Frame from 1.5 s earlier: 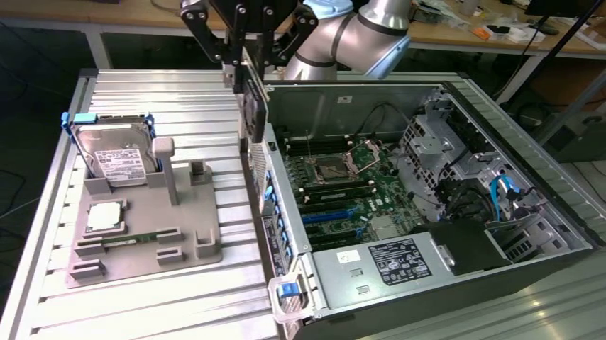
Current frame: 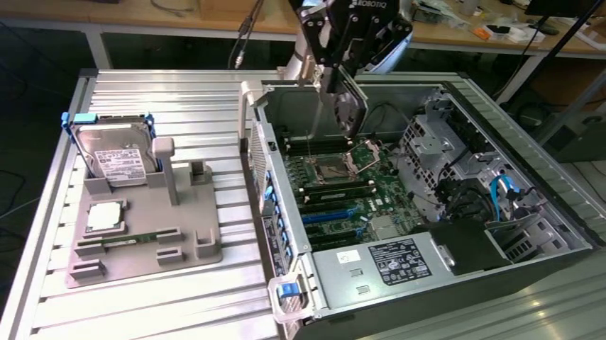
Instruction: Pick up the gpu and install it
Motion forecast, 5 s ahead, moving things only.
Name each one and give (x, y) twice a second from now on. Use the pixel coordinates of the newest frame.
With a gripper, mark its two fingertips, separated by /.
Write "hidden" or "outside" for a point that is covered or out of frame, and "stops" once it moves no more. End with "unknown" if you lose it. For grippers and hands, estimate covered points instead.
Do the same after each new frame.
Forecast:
graphics card: (346, 97) (356, 97) (365, 96) (375, 95) (385, 95) stops
gripper: (343, 84)/(329, 84) (360, 84)/(346, 84) (379, 83)/(366, 84) (394, 82)/(381, 82) stops

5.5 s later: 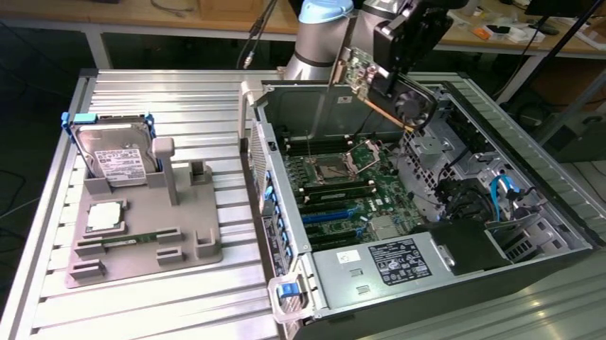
graphics card: (387, 92) (385, 90) (381, 89) (380, 90) (378, 91) (377, 94) (376, 99) (375, 106) (373, 114) (371, 122) (370, 130)
gripper: (392, 80)/(384, 85) (391, 80)/(384, 86) (389, 81)/(385, 88) (387, 81)/(386, 89) (386, 82)/(387, 91) (385, 85)/(387, 94) (383, 90)/(386, 99) (382, 100)/(385, 109) (382, 110)/(385, 119) (380, 115)/(384, 125) (378, 120)/(382, 129)

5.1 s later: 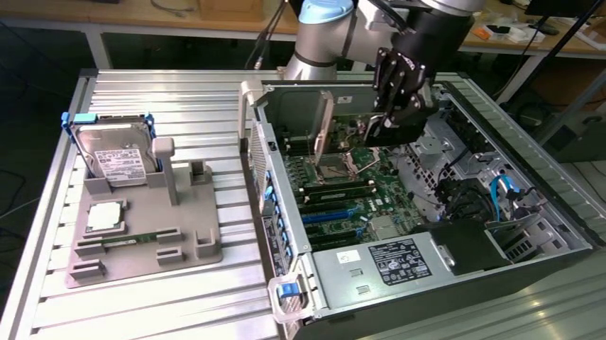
graphics card: (369, 131) (367, 138) (365, 145) (363, 152) (360, 158) (358, 163) (355, 168) (353, 173) (350, 178) (347, 181) (344, 184)
gripper: (377, 121)/(382, 131) (376, 129)/(381, 139) (375, 137)/(380, 147) (372, 143)/(377, 153) (365, 147)/(370, 157) (360, 151)/(365, 161) (359, 158)/(363, 168) (358, 164)/(362, 174) (355, 168)/(359, 179) (352, 172)/(355, 182) (350, 176)/(354, 186)

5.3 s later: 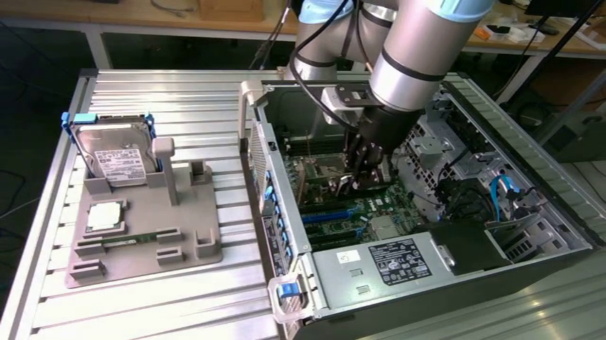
graphics card: (343, 186) (339, 189) (335, 191) (332, 194) (331, 195) (330, 196) (329, 197) (328, 198) stops
gripper: (348, 179)/(352, 189) (345, 181)/(348, 191) (341, 184)/(345, 194) (339, 188)/(342, 198) (336, 189)/(340, 199) (335, 190)/(338, 200) (334, 191)/(338, 201) (334, 191)/(338, 201) (332, 192)/(335, 203) stops

